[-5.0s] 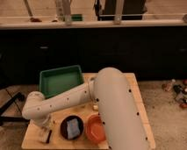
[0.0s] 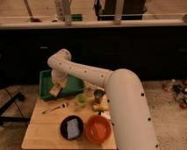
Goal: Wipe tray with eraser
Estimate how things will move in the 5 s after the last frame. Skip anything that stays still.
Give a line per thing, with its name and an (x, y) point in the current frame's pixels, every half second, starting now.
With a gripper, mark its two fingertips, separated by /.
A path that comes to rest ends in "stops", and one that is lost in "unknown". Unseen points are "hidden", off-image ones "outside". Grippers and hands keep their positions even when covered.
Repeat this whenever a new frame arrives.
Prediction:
wooden eraser with black felt: (57, 90) (58, 90) (58, 89) (59, 88) (60, 88) (61, 87) (62, 87) stops
robot's right gripper: (58, 85)/(57, 85) (60, 84)/(59, 84) (61, 83)/(60, 83) (63, 83)/(62, 82) (64, 83)/(63, 83) (63, 83)/(63, 82) (63, 83)/(62, 82) (64, 82)/(63, 82) (64, 83)/(63, 82) (64, 83)/(63, 83) (65, 83)/(64, 83)

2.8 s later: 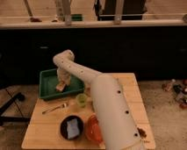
wooden eraser with black felt: (62, 87) (62, 87) (62, 87) (62, 87) (62, 87) (63, 87) (65, 87) (64, 87) (63, 86) (62, 85) (66, 85)
robot's right gripper: (63, 83)/(62, 82) (63, 82)/(63, 82) (64, 82)/(63, 82) (63, 83)/(62, 83) (64, 83)/(63, 83) (65, 83)/(64, 83) (67, 85)/(66, 84) (70, 81)/(69, 80) (65, 79)/(65, 79) (63, 81)/(63, 81) (69, 83)/(68, 83)

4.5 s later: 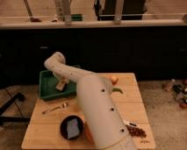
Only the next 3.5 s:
wooden eraser with black felt: (62, 85) (66, 85) (69, 84) (65, 83) (63, 85) (64, 86) (66, 85) (67, 84)
robot's right gripper: (63, 81)/(63, 81) (69, 83)/(68, 83) (71, 80)/(71, 79) (66, 80)/(66, 79) (63, 82)/(62, 82) (65, 83)/(64, 83) (70, 82)/(69, 82) (68, 81)/(67, 80)

